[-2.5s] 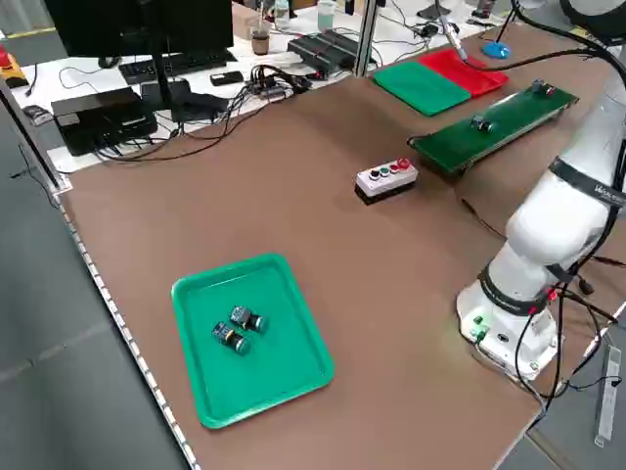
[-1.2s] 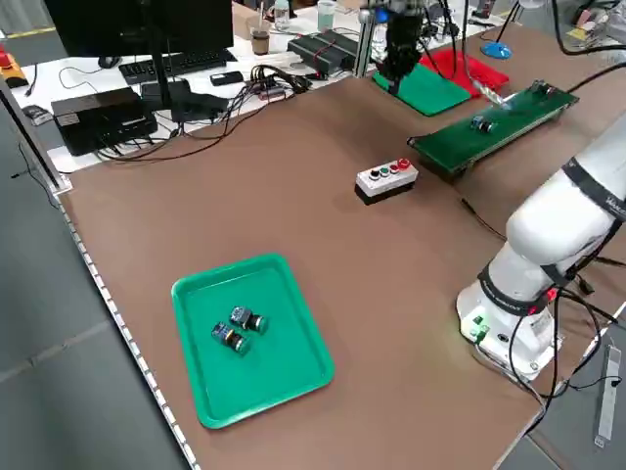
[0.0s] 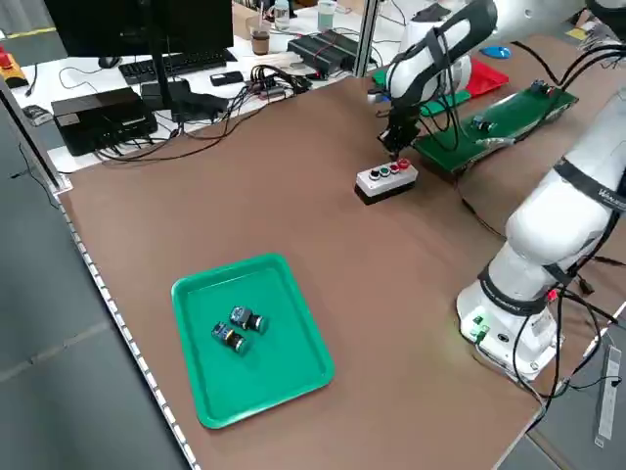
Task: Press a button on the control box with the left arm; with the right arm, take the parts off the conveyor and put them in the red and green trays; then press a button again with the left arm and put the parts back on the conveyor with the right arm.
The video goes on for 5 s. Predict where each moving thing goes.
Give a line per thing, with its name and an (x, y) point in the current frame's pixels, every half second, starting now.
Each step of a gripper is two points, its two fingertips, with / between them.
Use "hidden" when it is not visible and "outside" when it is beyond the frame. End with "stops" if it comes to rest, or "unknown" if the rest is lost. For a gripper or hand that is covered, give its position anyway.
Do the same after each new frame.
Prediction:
robot's left gripper: (392, 162)/(392, 162) (394, 167)/(394, 167) (395, 171)/(395, 171) (395, 171)/(395, 172) (390, 144)/(390, 144) (374, 70)/(373, 70) (379, 29)/(366, 32) (387, 15)/(359, 23) (381, 14)/(352, 22) stops
robot's right gripper: outside outside outside outside outside (570, 19)/(562, 25) (549, 52)/(540, 58) (551, 72)/(542, 79) (546, 76)/(536, 83) (545, 85)/(537, 92) (541, 90)/(538, 93)

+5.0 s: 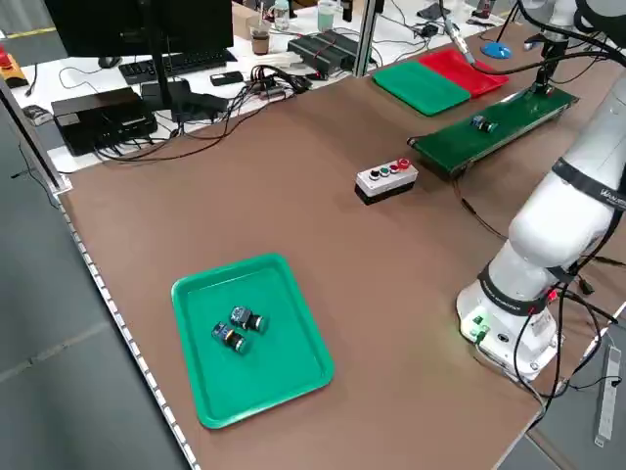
red push-button switch: (542, 89) (520, 77) (497, 65) (488, 68) (485, 70) stops
robot's right gripper: (541, 90)/(538, 93) (530, 76)/(527, 78) (498, 61)/(494, 63) (484, 70)/(480, 72) (483, 74)/(478, 77) (484, 66)/(474, 72) (494, 49)/(483, 55) (499, 69)/(484, 75) (495, 91)/(480, 97) (488, 113)/(474, 121) (489, 118)/(475, 127)

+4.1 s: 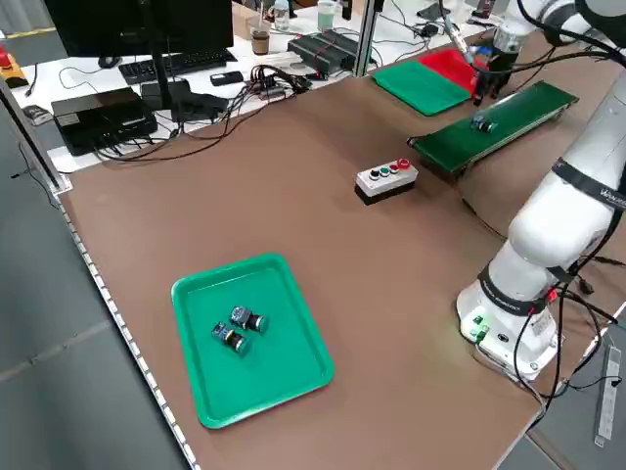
green push-button switch: (482, 124) (482, 124) (482, 124) (477, 111) (472, 94) (466, 77) (453, 81) (443, 84) (441, 88) stops
robot's right gripper: (492, 98)/(477, 105) (489, 114)/(474, 122) (489, 119)/(475, 127) (483, 121)/(476, 125) (474, 104)/(467, 107) (463, 75)/(456, 77) (444, 81)/(437, 81) (444, 82)/(437, 83) (444, 84)/(435, 86) (447, 79)/(433, 82) (460, 52)/(445, 54)

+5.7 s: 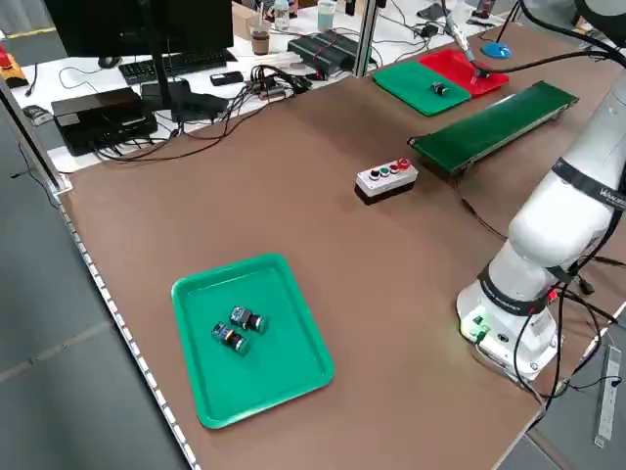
robot's left gripper: (380, 7)/(351, 15) (380, 7)/(352, 14) (380, 27)/(363, 31) (386, 79)/(382, 80) (387, 134)/(384, 135) (381, 157)/(381, 158) (384, 167)/(384, 167) (385, 174)/(385, 174) (384, 174)/(384, 175) (383, 168)/(383, 168) (375, 100)/(372, 101)

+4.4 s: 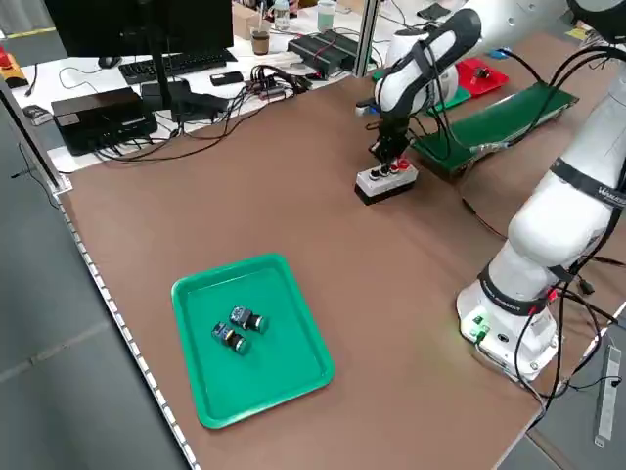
robot's left gripper: (384, 172)/(384, 172) (379, 118)/(378, 118) (372, 34)/(352, 40) (385, 6)/(356, 14) (381, 13)/(353, 21) stops
robot's right gripper: outside outside outside (529, 5)/(519, 11) (507, 37)/(498, 43) (494, 53)/(485, 59) (486, 64)/(477, 70) (483, 68)/(475, 74) (480, 71)/(473, 76) (481, 73)/(474, 77) (479, 77)/(476, 79)

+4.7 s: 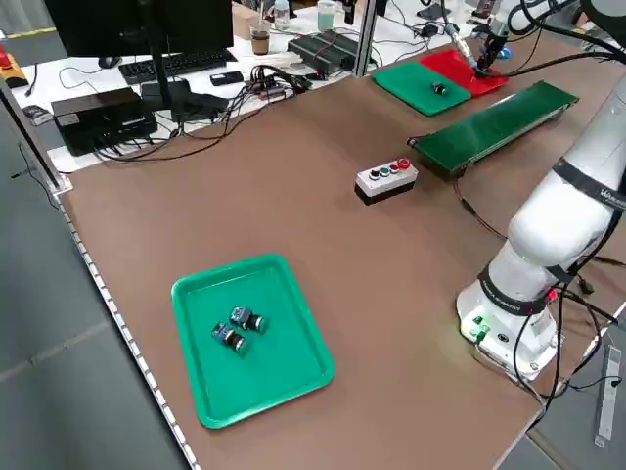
red push-button switch: (482, 72) (498, 68) (514, 64) (530, 60) (536, 69) (542, 78) (544, 84) stops
robot's right gripper: (481, 75)/(475, 79) (479, 77)/(476, 79) (499, 59)/(496, 61) (525, 63)/(523, 65) (542, 73)/(540, 75) (543, 85)/(541, 87) (539, 87)/(537, 90) (537, 90)/(535, 93) (538, 88)/(533, 94) (524, 56)/(517, 61) (498, 53)/(485, 56)

